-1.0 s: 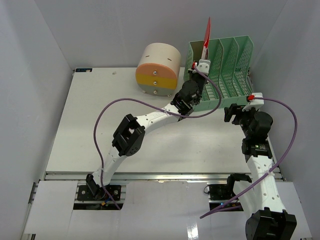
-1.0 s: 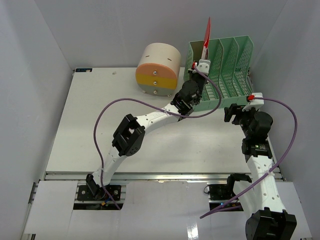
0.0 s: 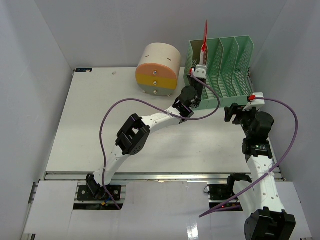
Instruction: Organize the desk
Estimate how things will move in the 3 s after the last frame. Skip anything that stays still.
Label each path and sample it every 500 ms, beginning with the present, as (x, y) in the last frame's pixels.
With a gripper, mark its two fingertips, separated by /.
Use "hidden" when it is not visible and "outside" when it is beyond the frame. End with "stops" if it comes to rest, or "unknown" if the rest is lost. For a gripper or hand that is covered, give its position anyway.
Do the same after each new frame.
red folder: (203, 52) (202, 56) (201, 62) (199, 67) stops
robot's left gripper: (200, 64)/(204, 65) (201, 68)/(204, 69) (199, 79)/(202, 80) (194, 74)/(210, 81) (163, 83)/(181, 92) (135, 124)/(150, 132) (136, 129)/(150, 136)
robot's right gripper: (226, 107)/(241, 107) (226, 108)/(240, 108) (225, 108)/(240, 108) (217, 113)/(233, 107) (213, 119)/(226, 112) (219, 117)/(234, 114) (221, 116)/(237, 115)

